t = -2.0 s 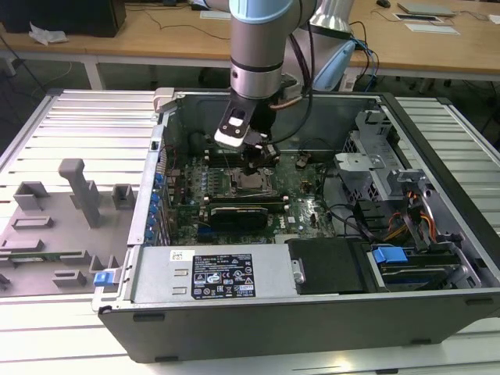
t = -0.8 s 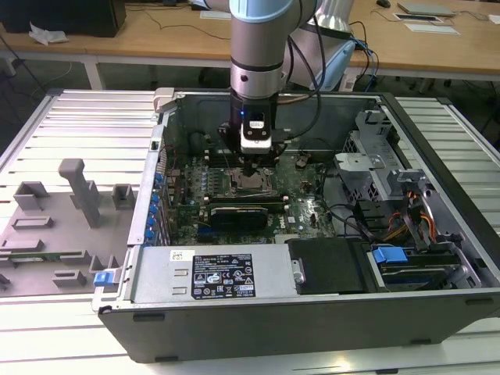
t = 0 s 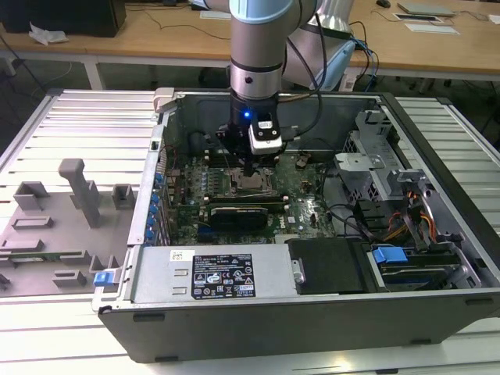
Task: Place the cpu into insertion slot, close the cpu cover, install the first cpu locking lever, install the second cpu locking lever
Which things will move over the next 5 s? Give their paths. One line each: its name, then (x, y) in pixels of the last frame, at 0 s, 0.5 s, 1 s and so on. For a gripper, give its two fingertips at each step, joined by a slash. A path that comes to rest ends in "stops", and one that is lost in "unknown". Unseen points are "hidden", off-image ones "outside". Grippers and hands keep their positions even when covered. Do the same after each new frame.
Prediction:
gripper: (250, 174)/(249, 174) (250, 174)/(249, 174) (249, 174)/(249, 174) (249, 174)/(249, 174) (249, 174)/(249, 174) (250, 175)/(249, 175) (249, 176)/(249, 176) (245, 176)/(245, 176) (240, 177)/(240, 177) (236, 179)/(235, 179) (235, 180)/(235, 180)

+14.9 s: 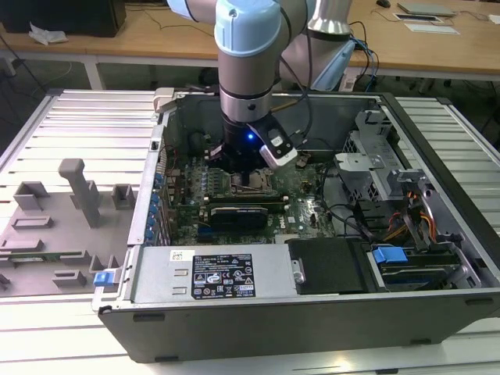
gripper: (245, 182)/(245, 182) (247, 181)/(246, 181) (247, 179)/(247, 179) (245, 179)/(245, 179) (239, 178)/(238, 178) stops

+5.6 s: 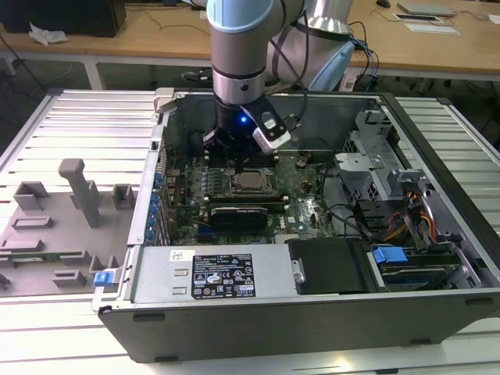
gripper: (239, 170)/(239, 170) (238, 171)/(238, 171) (238, 175)/(237, 175) (244, 177)/(243, 177) (252, 177)/(251, 177) (254, 176)/(254, 176) (254, 177)/(254, 177) (254, 174)/(254, 174) (255, 166)/(255, 166) stops

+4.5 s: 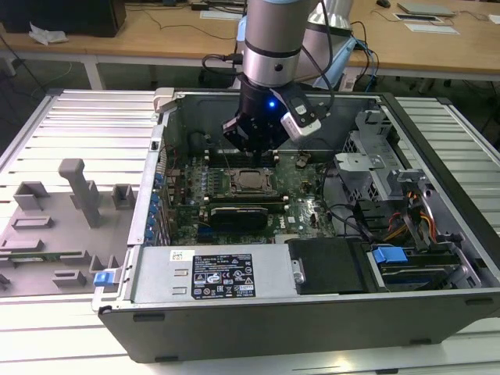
gripper: (255, 165)/(255, 165) (255, 165)/(255, 165) (255, 165)/(255, 165) (255, 165)/(255, 165) (252, 164)/(252, 164) (245, 163)/(245, 163) (237, 162)/(236, 162) (230, 161)/(230, 161) (225, 161)/(224, 161) (220, 161)/(219, 161) (219, 158)/(219, 158)

